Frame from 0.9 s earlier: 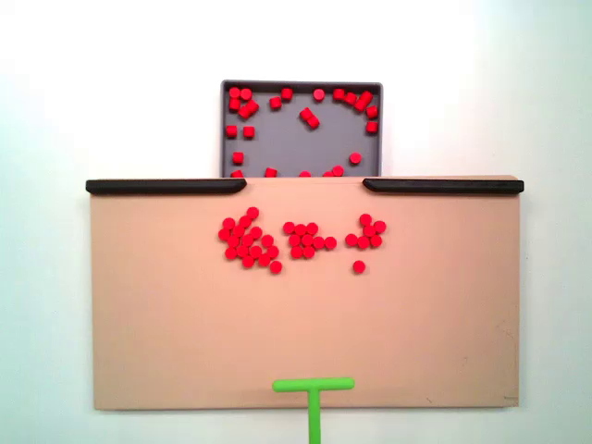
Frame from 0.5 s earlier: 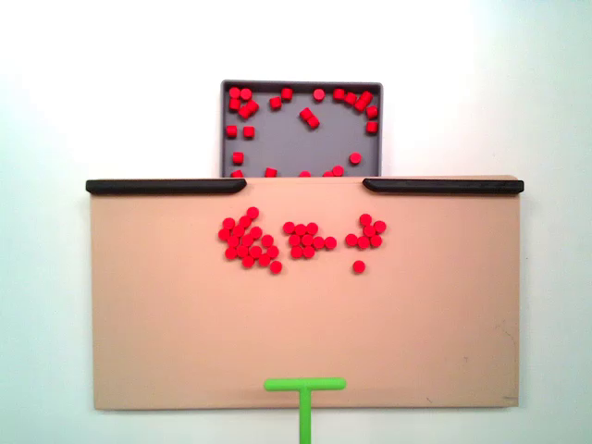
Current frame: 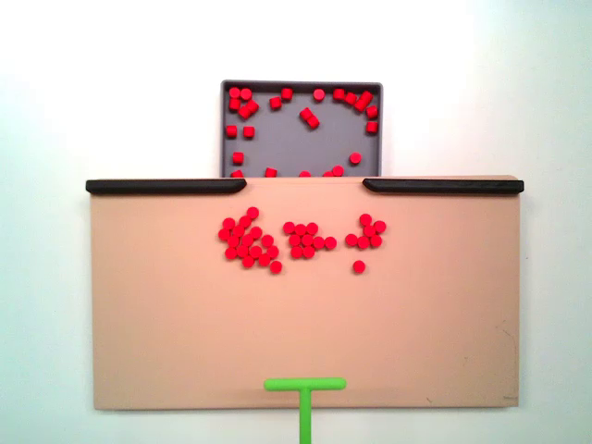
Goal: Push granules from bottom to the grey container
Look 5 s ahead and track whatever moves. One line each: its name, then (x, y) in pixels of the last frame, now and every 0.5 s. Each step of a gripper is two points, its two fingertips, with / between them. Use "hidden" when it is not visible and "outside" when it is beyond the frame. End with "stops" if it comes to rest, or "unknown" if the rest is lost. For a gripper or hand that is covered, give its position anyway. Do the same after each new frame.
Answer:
green T-shaped pusher with brown handle: (305, 416) (305, 416) (309, 416) (312, 416) (315, 401) (304, 374) (302, 354) (303, 335) (304, 307) (308, 254) (313, 206)
red granule: (290, 228) (290, 228) (290, 228) (290, 228) (290, 228) (290, 228) (290, 228) (290, 228) (289, 226) (297, 171) (286, 112)
red granule: (301, 229) (301, 229) (301, 229) (301, 229) (301, 229) (301, 229) (301, 229) (301, 229) (300, 226) (305, 175) (320, 129)
red granule: (312, 228) (312, 228) (312, 228) (312, 228) (312, 228) (312, 228) (312, 228) (312, 228) (313, 226) (317, 182) (339, 105)
red granule: (295, 241) (295, 241) (295, 241) (295, 241) (295, 241) (295, 241) (295, 241) (295, 241) (294, 236) (290, 183) (295, 126)
red granule: (307, 240) (307, 240) (307, 240) (307, 240) (307, 240) (307, 240) (307, 240) (307, 240) (306, 236) (304, 183) (302, 135)
red granule: (318, 243) (318, 243) (318, 243) (318, 243) (318, 243) (318, 243) (318, 243) (318, 243) (318, 241) (324, 192) (339, 117)
red granule: (330, 243) (330, 243) (330, 243) (330, 243) (330, 243) (330, 243) (330, 243) (330, 243) (330, 243) (336, 192) (357, 130)
red granule: (297, 252) (297, 252) (297, 252) (297, 252) (297, 252) (297, 252) (297, 252) (297, 252) (296, 246) (284, 192) (264, 151)
red granule: (309, 252) (309, 252) (309, 252) (309, 252) (309, 252) (309, 252) (309, 252) (309, 252) (309, 247) (312, 192) (314, 146)
red granule: (276, 267) (276, 267) (276, 267) (276, 267) (276, 267) (276, 267) (276, 267) (276, 266) (283, 246) (272, 194) (270, 189)
red granule: (273, 252) (273, 252) (273, 252) (273, 252) (273, 252) (273, 252) (273, 252) (273, 252) (278, 237) (267, 206) (267, 206)
black robot gripper: outside outside outside outside outside (286, 404)/(318, 404) (287, 388)/(317, 388) (290, 367)/(319, 367) (290, 339)/(320, 339) (293, 285)/(324, 285) (298, 238)/(327, 238)

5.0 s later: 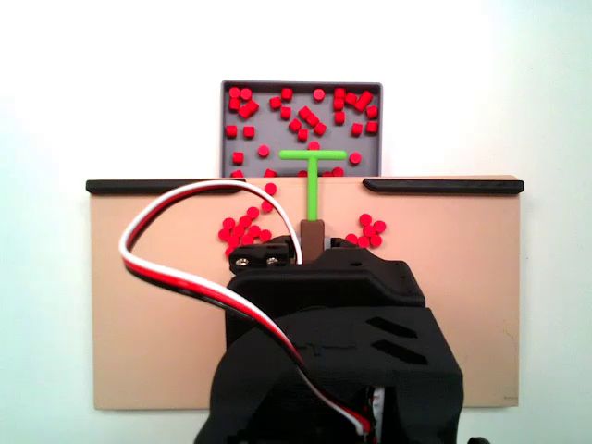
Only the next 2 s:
green T-shaped pusher with brown handle: (313, 206) (311, 268) (292, 349) (297, 420) (299, 422)
black robot gripper: (298, 238)/(327, 238) (293, 304)/(327, 305) (271, 369)/(309, 372) outside outside

